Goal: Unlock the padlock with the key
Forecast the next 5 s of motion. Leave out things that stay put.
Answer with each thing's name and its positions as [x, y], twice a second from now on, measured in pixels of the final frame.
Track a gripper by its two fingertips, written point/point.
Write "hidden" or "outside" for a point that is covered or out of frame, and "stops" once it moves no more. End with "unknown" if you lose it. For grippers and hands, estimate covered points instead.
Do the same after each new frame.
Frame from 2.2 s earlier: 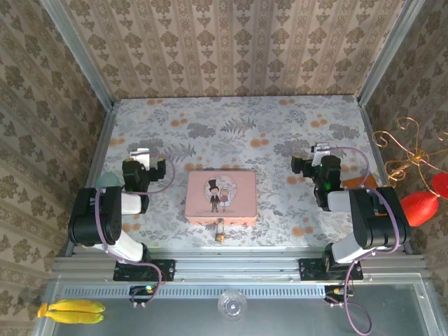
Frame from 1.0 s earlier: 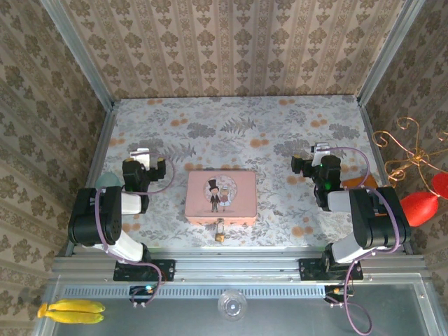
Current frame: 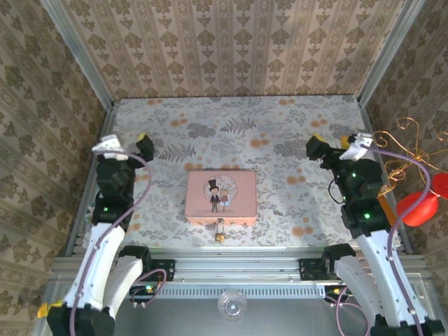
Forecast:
small silver key: [270, 216] [270, 216] [270, 216] [270, 216] [270, 216] [270, 216] [270, 216] [270, 216] hidden hidden [259, 164]
robot's left gripper: [115, 143]/[142, 135] [153, 160]/[176, 158] [194, 180]/[219, 190] [195, 186]/[220, 193] [185, 184]/[210, 188] [185, 183]/[210, 187] [185, 184]/[210, 188] [185, 184]/[209, 188] [197, 167]/[221, 179] [221, 153]/[239, 171] [243, 157]/[256, 175]
robot's right gripper: [315, 134]/[341, 137] [298, 158]/[320, 164] [273, 190]/[295, 194] [277, 209]/[288, 212] [276, 213]/[282, 214] [274, 211]/[279, 212] [273, 211]/[277, 212] [274, 209]/[275, 210] [274, 187]/[275, 187] [269, 172]/[270, 172] [264, 163]/[264, 163]

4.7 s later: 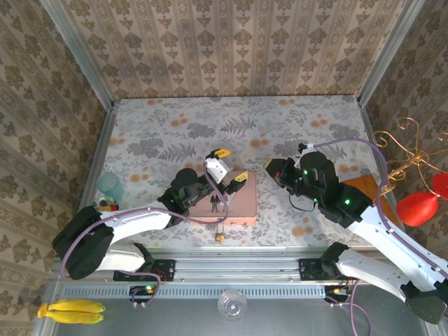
small silver key: hidden [259, 164] [257, 165] [257, 164] [252, 160] [245, 160] [241, 169] [239, 176] [242, 180] [245, 181] [249, 180]
robot's left gripper: [231, 153]/[246, 171] [248, 156]/[258, 172] [256, 157]/[262, 168] [258, 161]/[261, 167] [257, 163]/[257, 164] [239, 159]/[239, 159] [236, 172]/[236, 172] [236, 177]/[236, 177] [241, 178]/[241, 178] stops
robot's right gripper: [266, 165]/[266, 165] [261, 162]/[261, 163] [258, 163]/[258, 164] [259, 163]/[259, 164] [261, 163]/[261, 163] [269, 153]/[275, 158] [264, 158]/[269, 162] [254, 171]/[258, 177] [248, 178]/[251, 183] stops

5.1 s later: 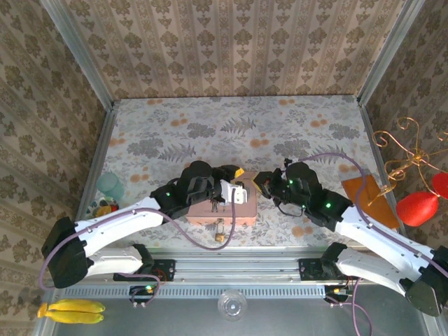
small silver key: [250, 180] [251, 169] [252, 159] [253, 156] [253, 155] [254, 155] [253, 154] [246, 154] [246, 164] stops
robot's left gripper: [243, 172]/[243, 181] [224, 145]/[232, 153] [238, 146]/[244, 151] [244, 148]/[247, 152] [248, 150]/[251, 154] [251, 152]/[252, 154] [251, 152]/[251, 153] [244, 149]/[245, 150] [244, 160]/[245, 160] [245, 163]/[245, 163] [245, 165]/[245, 165]
robot's right gripper: [252, 179]/[253, 180] [260, 163]/[260, 163] [257, 158]/[257, 158] [256, 157]/[256, 157] [255, 158]/[256, 158] [257, 158]/[257, 158] [257, 158]/[258, 158] [262, 161]/[267, 161] [247, 169]/[250, 166] stops

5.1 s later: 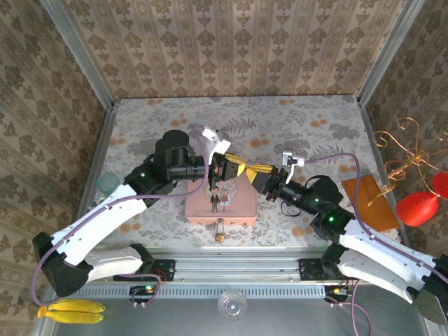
pink tin box: [221, 197] [221, 197] [221, 197] [221, 197] [221, 197] [221, 197] [221, 195] [218, 174] [217, 159] stops
brass padlock: [220, 234] [220, 234] [220, 234] [220, 234] [220, 234] [220, 234] [220, 233] [220, 209] hidden [218, 190] [218, 190]
small silver key: [246, 166] [246, 167] [246, 167] [252, 169] [260, 170] [268, 172] [270, 173] [271, 174] [270, 176] [266, 178] [263, 178]
robot's left gripper: [245, 165]/[245, 165] [245, 165]/[245, 166] [245, 163]/[245, 164] [206, 141]/[216, 144] [205, 190]/[219, 195] [211, 223]/[226, 227] [211, 219]/[226, 220] [208, 199]/[222, 198] [210, 179]/[223, 179] [200, 193]/[212, 193] [209, 192]/[219, 193]
robot's right gripper: [247, 171]/[249, 169] [245, 173]/[246, 171] [247, 170]/[247, 170] [256, 168]/[256, 168] [269, 173]/[269, 173] [270, 174]/[270, 174] [271, 175]/[272, 175] [272, 175]/[272, 175] [271, 178]/[272, 178] [266, 182]/[267, 182] [262, 180]/[263, 180]

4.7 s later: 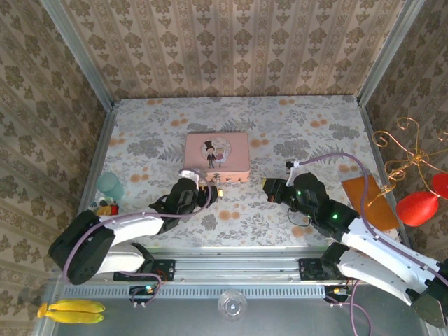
brass padlock: [218, 190] [218, 190] [218, 189] [218, 188] [221, 188] [225, 188] [226, 186] [226, 186] [227, 186] stops
small silver key: [263, 178] [262, 178] [262, 178] [258, 185] [250, 194] [244, 199] [240, 200] [237, 200] [236, 197] [238, 194] [238, 193]
robot's left gripper: [204, 187]/[215, 188] [213, 190]/[222, 191] [219, 188]/[223, 189] [219, 188]/[222, 188] [225, 191]/[226, 190] [230, 188]/[232, 187] [230, 187]/[231, 186] [230, 187]/[231, 186] [231, 185]/[232, 183] stops
robot's right gripper: [264, 181]/[264, 181] [263, 181]/[263, 181] [263, 181]/[263, 181] [260, 191]/[260, 191] [252, 198]/[253, 198] [245, 203]/[245, 203] [241, 203]/[241, 204] [240, 202]/[240, 203] [239, 201]/[239, 202] [240, 198]/[240, 199] [241, 197]/[241, 197]

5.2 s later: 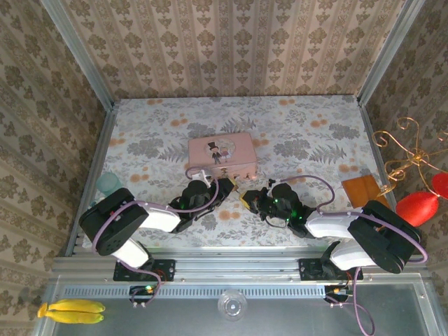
robot's right gripper: [241, 197]/[241, 197] [241, 197]/[241, 197] [241, 197]/[241, 197] [241, 196]/[241, 197] [241, 196]/[241, 196] [241, 196]/[241, 196] [241, 195]/[241, 196] [241, 195]/[242, 196] [241, 190]/[243, 194] [249, 191]/[255, 195] [242, 209]/[249, 204]

